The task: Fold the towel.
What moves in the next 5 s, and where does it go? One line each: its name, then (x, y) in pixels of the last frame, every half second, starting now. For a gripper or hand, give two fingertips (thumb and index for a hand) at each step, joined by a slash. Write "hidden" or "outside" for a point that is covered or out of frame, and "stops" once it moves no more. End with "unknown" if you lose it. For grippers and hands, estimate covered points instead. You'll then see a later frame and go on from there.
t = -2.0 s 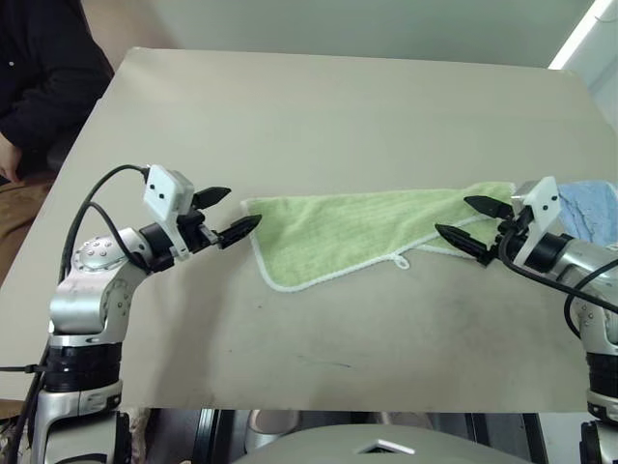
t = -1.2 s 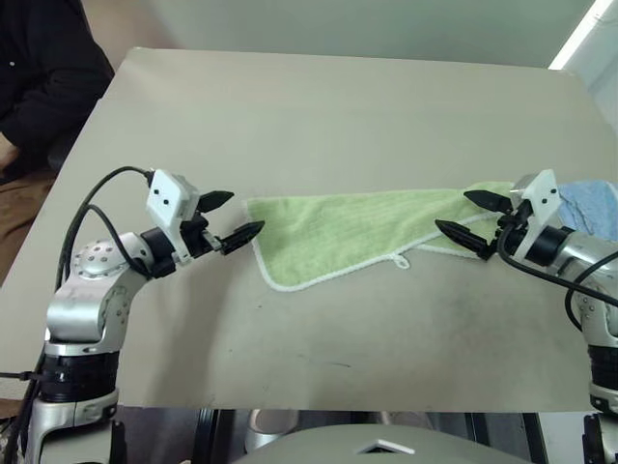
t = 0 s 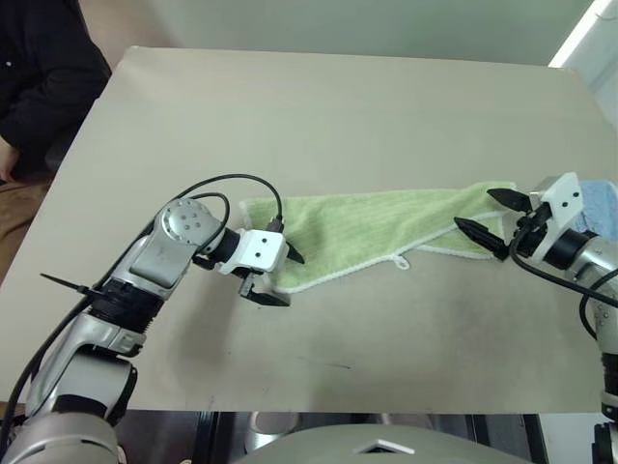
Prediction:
green towel: (365, 230) (365, 230) (365, 230) (365, 230) (365, 230) (365, 230) (365, 230) (364, 227) (371, 223) (378, 223) (380, 222)
left gripper: (305, 263)/(290, 304) (305, 263)/(290, 304) (314, 262)/(308, 283) (309, 261)/(304, 280) (308, 252)/(295, 296) (300, 258)/(285, 300) (296, 262)/(279, 303) (286, 279)/(285, 284) (288, 254)/(288, 260) (285, 235)/(287, 242) (286, 233)/(288, 240)
right gripper: (487, 190)/(454, 218) (488, 189)/(454, 218) (519, 165)/(482, 198) (504, 183)/(472, 215) (503, 183)/(471, 215) (497, 185)/(465, 216) (491, 186)/(461, 217) (488, 187)/(458, 218) (491, 187)/(460, 219) (505, 180)/(478, 217) (522, 176)/(500, 218)
human hand: (13, 182)/(4, 181) (13, 182)/(4, 181) (15, 181)/(7, 180) outside outside outside outside outside outside (30, 180)/(21, 184) (32, 183)/(24, 187)

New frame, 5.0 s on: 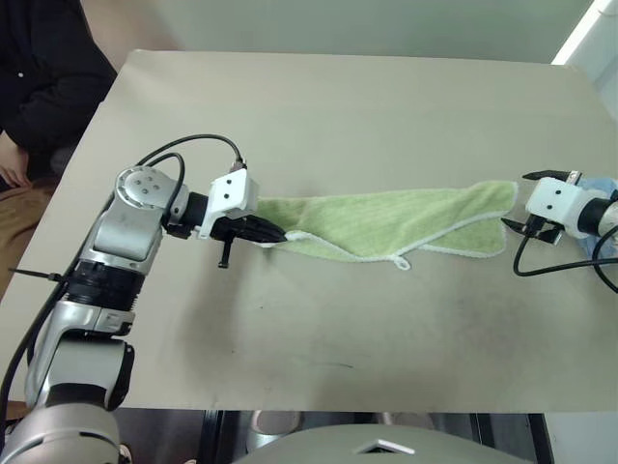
green towel: (380, 222) (380, 222) (380, 222) (380, 212) (380, 208) (380, 209) (380, 209) (385, 161) (392, 101) (376, 112) (366, 186)
left gripper: (286, 233)/(288, 240) (287, 233)/(289, 240) (288, 235)/(290, 242) (282, 179)/(282, 184) (280, 167)/(282, 173) (282, 174)/(285, 180) (283, 178)/(286, 184) (262, 107)/(264, 111) (235, 18)/(237, 18) (214, 63)/(216, 67) (218, 175)/(221, 179)
right gripper: (522, 176)/(500, 218) (519, 169)/(502, 214) (506, 189)/(506, 195) (515, 173)/(516, 178) (516, 179)/(514, 187) (503, 187)/(492, 213) (489, 187)/(481, 210) (526, 141)/(523, 154) (576, 78)/(575, 85) (573, 125)/(569, 131) (522, 200)/(516, 208)
human hand: (32, 183)/(24, 187) (32, 184)/(25, 188) (32, 184)/(25, 188) (32, 184)/(25, 188) (28, 187)/(21, 190) (26, 190)/(19, 193) (26, 190)/(19, 193) (24, 190)/(17, 193) (21, 190)/(14, 193) outside (22, 194)/(15, 198)

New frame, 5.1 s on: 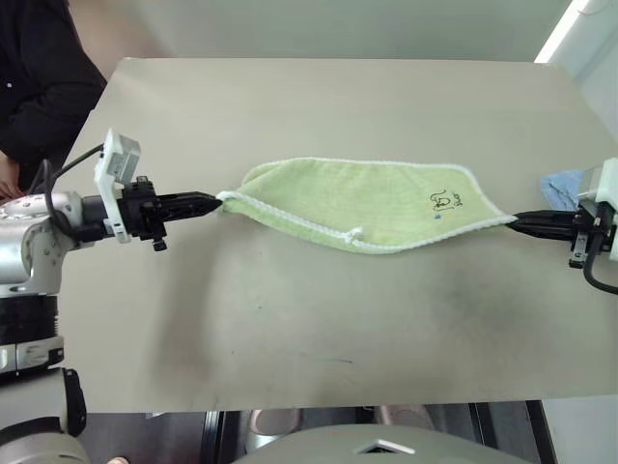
green towel: (364, 203) (350, 181) (354, 175) (348, 65) (340, 108) (337, 149) (336, 175) stops
left gripper: (220, 199)/(223, 203) (216, 145)/(218, 149) (230, 140)/(232, 144) (168, 0)/(170, 0) (179, 49)/(182, 53) (196, 108)/(198, 112) (210, 148)/(213, 152) (214, 162)/(223, 167) (145, 120)/(187, 130) (184, 120)/(221, 140) (226, 133)/(254, 159)
right gripper: (510, 216)/(504, 223) (491, 160)/(486, 166) (485, 156)/(481, 160) (548, 74)/(543, 81) (521, 109)/(515, 115) (487, 135)/(482, 140) (465, 148)/(460, 152) (457, 160)/(452, 165) (534, 98)/(491, 127) (492, 166)/(467, 162) (454, 213)/(444, 186)
human hand: (22, 194)/(15, 198) (21, 197)/(14, 200) (13, 191)/(4, 192) outside outside outside outside outside outside outside outside

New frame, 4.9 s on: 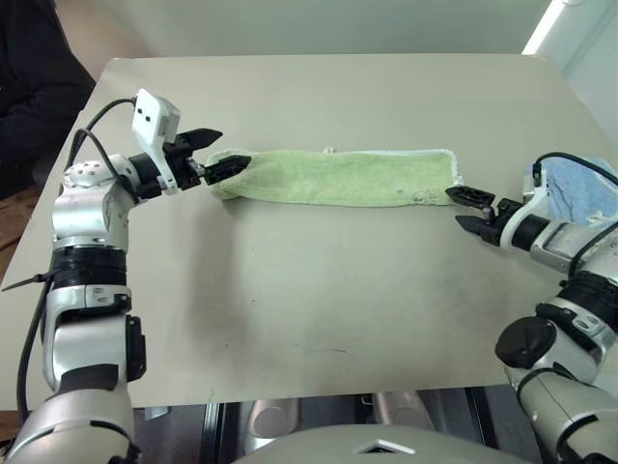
green towel: (335, 177) (336, 176) (340, 176) (376, 178) (371, 179) (367, 181) stops
left gripper: (223, 133)/(252, 159) (237, 133)/(264, 159) (238, 134)/(266, 160) (245, 136)/(272, 162) (254, 143)/(280, 169) (257, 154)/(283, 179) (267, 155)/(295, 170) (275, 185)/(302, 187) (287, 202)/(307, 188) (296, 201)/(308, 171) (297, 192)/(303, 178)
right gripper: (456, 217)/(445, 190) (446, 200)/(437, 166) (457, 194)/(451, 183) (478, 175)/(474, 171) (436, 156)/(429, 164) (403, 175)/(387, 191) (447, 143)/(428, 153) (408, 164)/(405, 167) (413, 167)/(410, 170) (436, 133)/(432, 137) (445, 121)/(442, 125)

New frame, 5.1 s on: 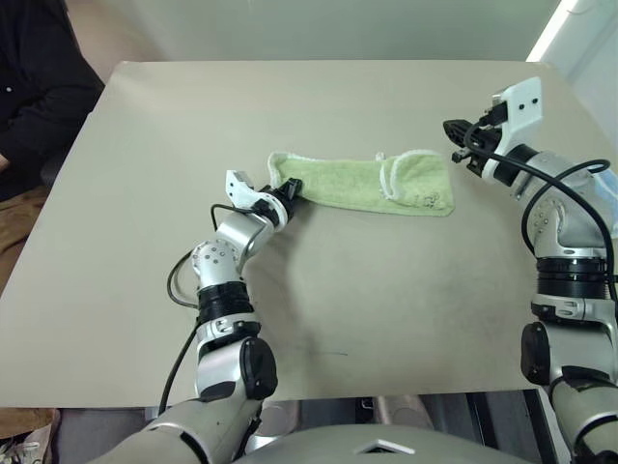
green towel: (366, 183) (333, 174) (373, 174) (374, 175) (372, 177) (370, 179) (369, 182) (369, 179) (372, 177) (375, 175) (368, 162)
left gripper: (297, 189)/(301, 181) (274, 151)/(277, 147) (381, 173)/(386, 182) (386, 177)/(406, 213) (377, 170)/(388, 189) (367, 163)/(370, 166) (353, 171)/(355, 174) (311, 119)/(317, 121) (328, 168)/(342, 160) (345, 191)/(358, 179) (344, 170)/(346, 165)
right gripper: (446, 120)/(443, 124) (453, 129)/(450, 133) (466, 125)/(463, 128) (473, 130)/(470, 133) (426, 151)/(422, 155) (379, 173)/(375, 177) (388, 171)/(384, 176) (430, 119)/(420, 126) (444, 110)/(414, 126) (440, 123)/(405, 146) (419, 159)/(393, 189)

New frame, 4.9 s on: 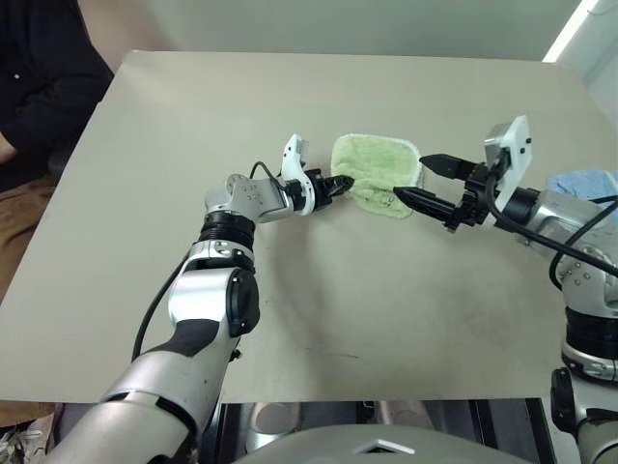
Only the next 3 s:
green towel: (378, 173) (328, 117) (152, 83) (129, 150) (127, 164) (130, 160) (114, 167)
left gripper: (351, 185)/(354, 180) (313, 112)/(314, 106) (158, 92)/(156, 84) (139, 160)/(143, 150) (145, 187)/(157, 174) (200, 175)/(234, 174) (266, 136)/(299, 157)
right gripper: (419, 160)/(393, 189) (418, 157)/(392, 188) (416, 156)/(390, 186) (411, 156)/(387, 186) (408, 156)/(384, 187) (416, 150)/(389, 177) (441, 143)/(408, 160)

